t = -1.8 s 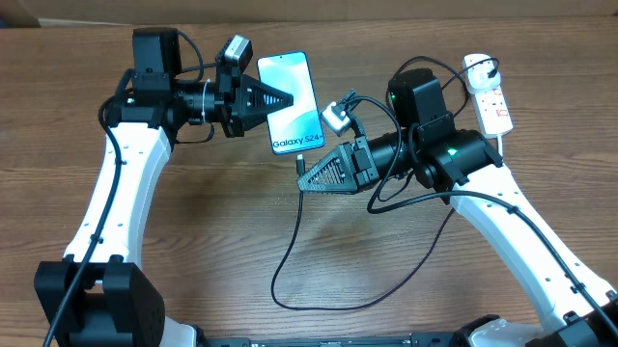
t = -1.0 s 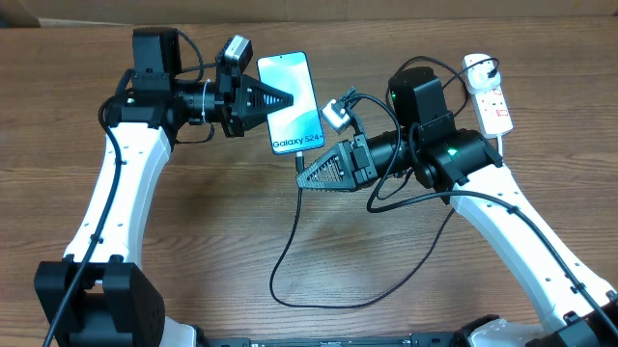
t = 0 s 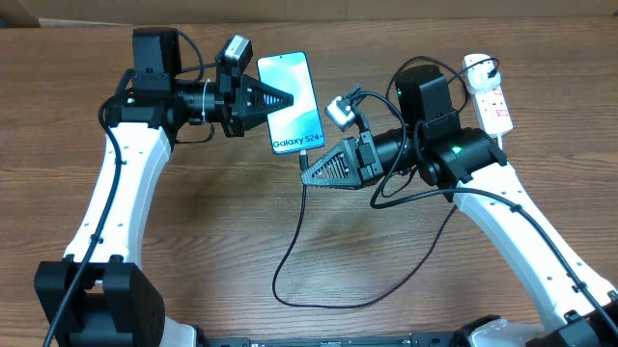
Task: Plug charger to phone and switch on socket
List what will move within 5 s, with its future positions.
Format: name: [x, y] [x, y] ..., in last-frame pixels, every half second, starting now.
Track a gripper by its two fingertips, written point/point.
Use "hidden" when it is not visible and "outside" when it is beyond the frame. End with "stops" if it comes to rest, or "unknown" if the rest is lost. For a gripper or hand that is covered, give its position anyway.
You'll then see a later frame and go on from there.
Galaxy S24+ phone: [291, 102] [291, 102] [291, 102] [291, 102] [291, 102] [291, 102] [291, 102] [291, 102] [263, 124] [239, 147] [233, 164]
black charger cable plug: [303, 160] [303, 160] [304, 160] [303, 160] [302, 160] [301, 160] [302, 160] [302, 160] [327, 158] [347, 157] [346, 157]
robot's left gripper: [291, 103]/[291, 103] [291, 103]/[291, 103] [291, 103]/[291, 103] [291, 103]/[291, 103] [291, 103]/[291, 103] [291, 103]/[291, 103] [291, 102]/[291, 102] [291, 102]/[291, 102] [267, 95]/[267, 95] [234, 152]/[234, 152] [229, 160]/[229, 160]
robot's right gripper: [306, 180]/[306, 180] [306, 180]/[306, 180] [306, 181]/[306, 181] [304, 181]/[304, 181] [304, 180]/[304, 180] [303, 180]/[303, 180] [303, 179]/[303, 179] [304, 181]/[304, 181] [318, 186]/[318, 186] [371, 188]/[371, 188] [346, 182]/[365, 194]

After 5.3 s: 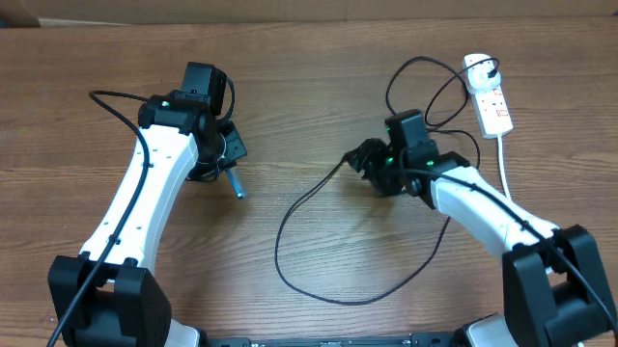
Galaxy S24+ phone: [228, 169] [230, 167] [234, 165] [234, 165] [234, 165] [234, 165] [234, 165] [238, 162] [251, 155] [240, 106] [248, 97]
black charger cable plug: [346, 157] [344, 159] [344, 158] [344, 159] [344, 159] [343, 160] [343, 161] [339, 162] [328, 163] [314, 176] [301, 184]
robot's left gripper: [226, 163]/[227, 163] [228, 163]/[228, 163] [233, 162]/[233, 161] [233, 161]/[233, 161] [233, 161]/[233, 161] [233, 161]/[233, 161] [233, 161]/[234, 161] [233, 161]/[234, 161] [248, 157]/[248, 157] [240, 98]/[240, 98] [250, 96]/[250, 96]
robot's right gripper: [350, 158]/[367, 173] [343, 160]/[353, 171] [343, 157]/[351, 167] [344, 159]/[349, 167] [342, 157]/[347, 164] [343, 160]/[346, 165] [344, 161]/[345, 163] [344, 161]/[344, 161] [333, 162]/[333, 162] [313, 184]/[313, 184] [299, 203]/[299, 203]

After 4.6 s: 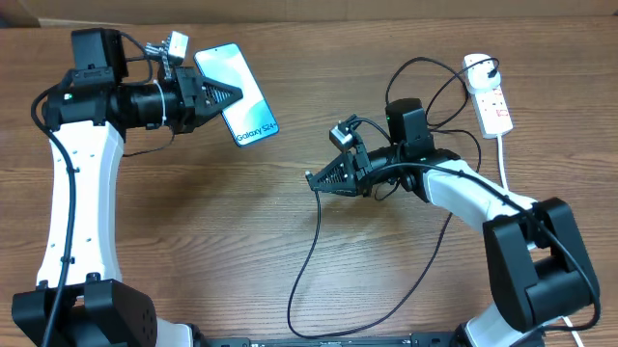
Galaxy S24+ phone: [237, 94] [251, 97] [262, 99] [269, 101] stops
black charger cable plug: [311, 179] [299, 185] [292, 180] [289, 169] [288, 165] [288, 162] stops
robot's left gripper: [240, 95]/[240, 95] [253, 98]/[253, 98] [262, 100]/[262, 100] [269, 101]/[269, 101] stops
robot's right gripper: [312, 187]/[312, 187] [299, 201]/[299, 201] [293, 185]/[293, 185] [292, 177]/[292, 177] [291, 173]/[291, 173] [291, 170]/[291, 170] [290, 169]/[290, 169] [290, 166]/[290, 166] stops

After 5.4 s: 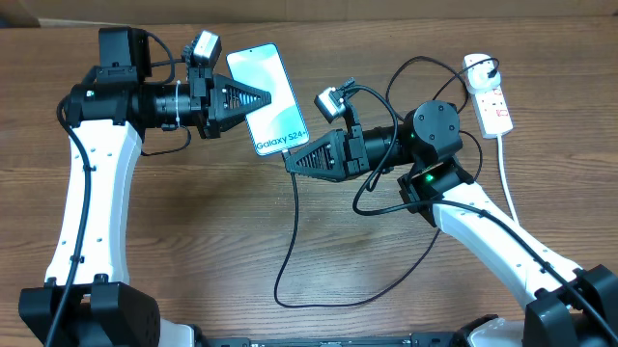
Galaxy S24+ phone: [267, 99] [271, 104] [266, 105] [244, 108] [284, 124] [305, 143] [304, 147] stops
black charger cable plug: [287, 158] [288, 161] [286, 160] [270, 156] [298, 169] [315, 183] [312, 186] stops
robot's left gripper: [269, 101]/[269, 101] [272, 105]/[272, 104] [271, 106]/[271, 106] [238, 109]/[238, 109] [282, 126]/[282, 126] [305, 145]/[306, 145] [299, 149]/[304, 146] [282, 154]/[306, 143] [258, 156]/[285, 144] [219, 161]/[268, 156] [197, 268]/[242, 262]
robot's right gripper: [289, 163]/[289, 163] [290, 166]/[290, 166] [292, 148]/[290, 153] [291, 157]/[306, 180] [332, 188]/[367, 204] [338, 191]/[374, 202] [339, 191]/[375, 202] [339, 190]/[376, 202] [343, 195]/[383, 205] [375, 182]/[422, 191] [415, 220]/[464, 227]

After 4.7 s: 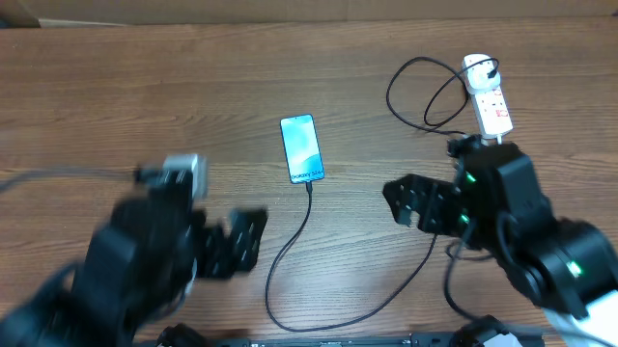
robot's left gripper: [205, 220]/[258, 218] [195, 276]/[236, 268] [189, 273]/[234, 262] [189, 273]/[234, 262] [183, 271]/[229, 259] stops
robot's right gripper: [391, 194]/[439, 201] [423, 222]/[474, 231] [424, 189]/[476, 198] [431, 179]/[484, 190] [432, 135]/[488, 150] [538, 69]/[589, 107] [548, 60]/[591, 97] [545, 64]/[588, 101] [521, 79]/[563, 106] [524, 71]/[563, 96] [511, 90]/[548, 111]

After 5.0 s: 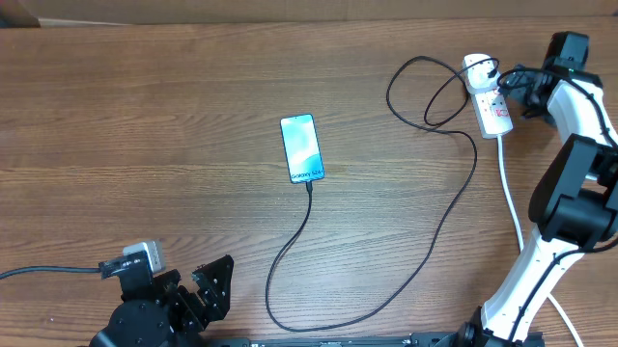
robot's right gripper: [511, 90]/[548, 111] [504, 93]/[540, 114] [501, 93]/[536, 115] [498, 93]/[532, 115] [498, 92]/[533, 116] [540, 77]/[582, 116] [487, 148]/[540, 173] [468, 223]/[521, 245] [469, 224]/[523, 245] [462, 195]/[516, 206] [442, 200]/[494, 193]

